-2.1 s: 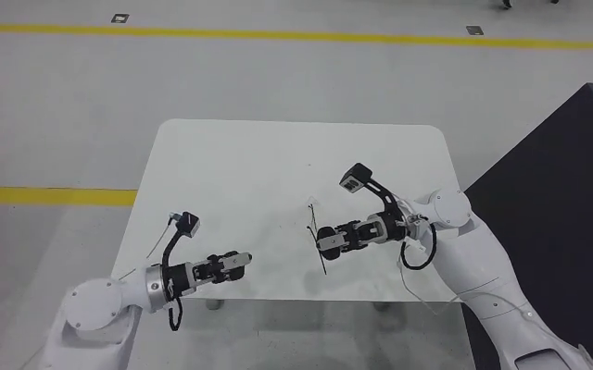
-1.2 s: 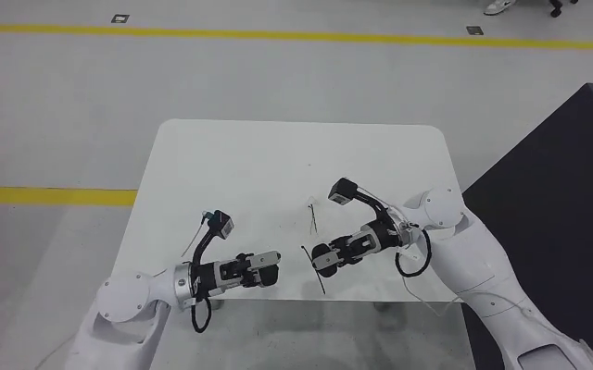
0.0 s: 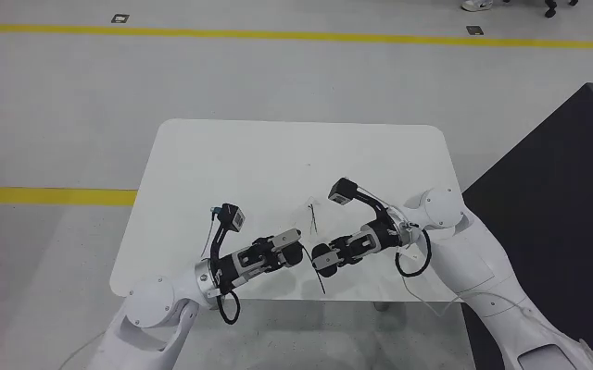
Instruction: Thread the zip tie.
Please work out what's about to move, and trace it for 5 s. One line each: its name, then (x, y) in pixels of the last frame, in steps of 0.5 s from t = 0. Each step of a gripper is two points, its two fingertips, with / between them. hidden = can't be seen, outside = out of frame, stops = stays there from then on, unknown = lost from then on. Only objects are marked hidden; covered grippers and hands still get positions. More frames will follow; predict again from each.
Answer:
black zip tie: (315, 269) (315, 269) (315, 269) (315, 269) (315, 269) (315, 269) (315, 269) (315, 269) (314, 269) (308, 261) (304, 251)
robot's left gripper: (299, 247)/(297, 232) (305, 244)/(305, 234) (303, 241)/(304, 232) (304, 241)/(304, 233) (304, 240)/(305, 234) (304, 243)/(305, 239) (306, 245)/(307, 242) (307, 246)/(308, 243) (307, 245)/(307, 244) (297, 233)/(297, 232) (293, 228)/(293, 228)
robot's right gripper: (312, 267)/(312, 267) (312, 267)/(312, 267) (312, 267)/(312, 267) (312, 267)/(312, 267) (312, 267)/(312, 267) (312, 267)/(312, 267) (312, 267)/(312, 267) (312, 267)/(312, 267) (312, 267)/(312, 267) (315, 268)/(310, 266) (325, 256)/(311, 256)

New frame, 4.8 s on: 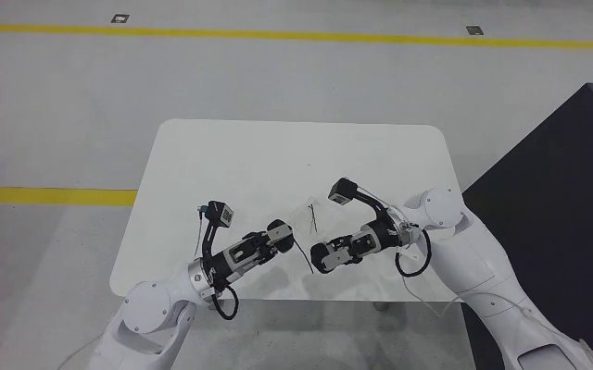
black zip tie: (300, 251) (309, 253) (306, 251) (304, 250) (307, 253) (309, 255) (308, 256) (314, 261) (308, 264) (295, 270) (286, 294)
robot's left gripper: (292, 228)/(291, 227) (300, 230)/(300, 230) (298, 231)/(298, 230) (294, 229)/(294, 229) (296, 232)/(296, 231) (299, 233)/(299, 233) (300, 234)/(300, 234) (274, 222)/(262, 206) (256, 220)/(235, 196) stops
robot's right gripper: (326, 266)/(313, 263) (314, 253)/(304, 253) (302, 267)/(300, 266) (307, 261)/(305, 260) (306, 260)/(306, 260) (306, 259)/(304, 259) (305, 259)/(304, 259) (307, 262)/(307, 262) (313, 261)/(313, 260) (287, 284)/(287, 284) (276, 305)/(275, 304)

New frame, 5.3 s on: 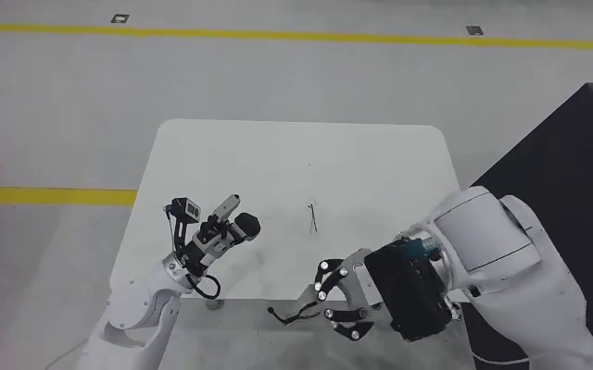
black zip tie: (283, 321) (308, 305) (311, 301) (280, 315) (250, 329) (274, 328) (289, 283) (272, 306) (256, 313) (245, 285) (276, 302)
robot's right gripper: (282, 329)/(282, 328) (328, 323)/(327, 322) (316, 276)/(316, 274) (228, 292)/(228, 290) (237, 331)/(237, 329) (270, 334)/(270, 332) (273, 280)/(273, 278) (258, 323)/(258, 322) (247, 335)/(246, 333) (240, 297)/(239, 296) (264, 327)/(263, 325)

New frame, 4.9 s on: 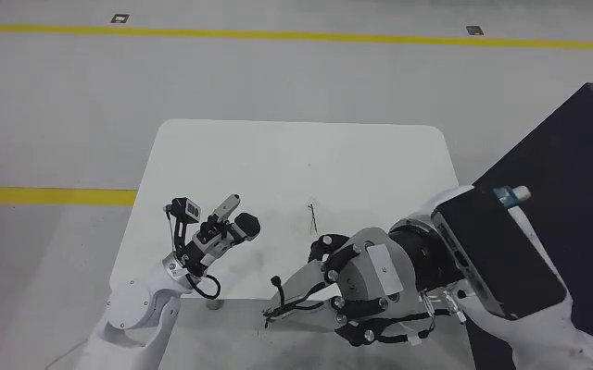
black zip tie: (278, 304) (269, 293) (367, 177) (377, 182) (386, 188) stops
robot's left gripper: (256, 220)/(235, 196) (256, 221)/(235, 196) (256, 220)/(235, 196) (256, 220)/(235, 196) (266, 219)/(252, 199) (283, 192)/(309, 185) (283, 192)/(309, 185) (302, 182)/(339, 180) (321, 190)/(367, 178) (298, 199)/(350, 194) (309, 201)/(348, 197)
robot's right gripper: (266, 326)/(266, 324) (259, 311)/(259, 309) (361, 183)/(361, 182) (384, 192)/(383, 192) stops

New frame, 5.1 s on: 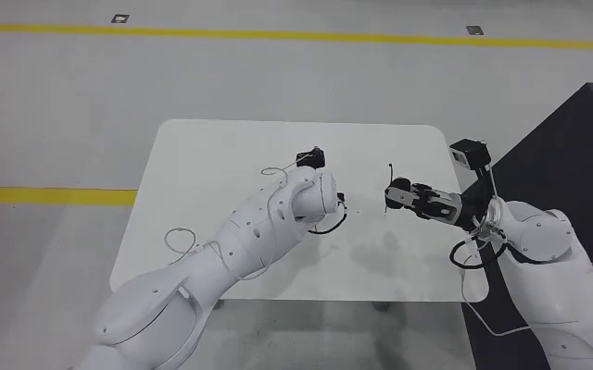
robot's left gripper: (307, 203)/(345, 199) (322, 203)/(326, 203) (311, 210)/(315, 210) (307, 212)/(318, 211) (308, 213)/(318, 213) (307, 214)/(316, 213) (311, 215)/(312, 215) (321, 203)/(322, 203) (318, 200)/(318, 200) (312, 205)/(313, 205) (306, 207)/(307, 208)

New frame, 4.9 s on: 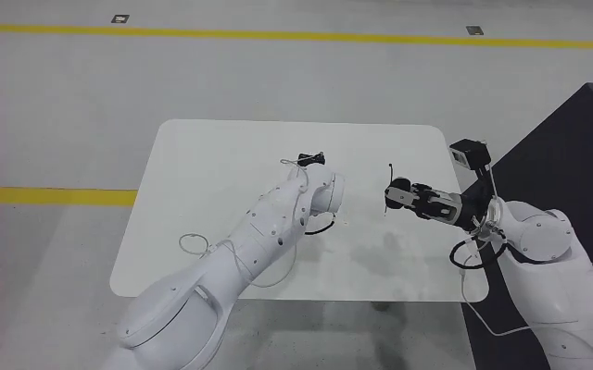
robot's left gripper: (306, 209)/(307, 209) (306, 208)/(306, 208) (304, 199)/(314, 201) (309, 205)/(319, 207) (305, 204)/(315, 205) (304, 204)/(315, 206) (301, 205)/(316, 207) (300, 206)/(314, 207) (300, 207)/(314, 208) (297, 213)/(310, 214) (302, 210)/(315, 211)

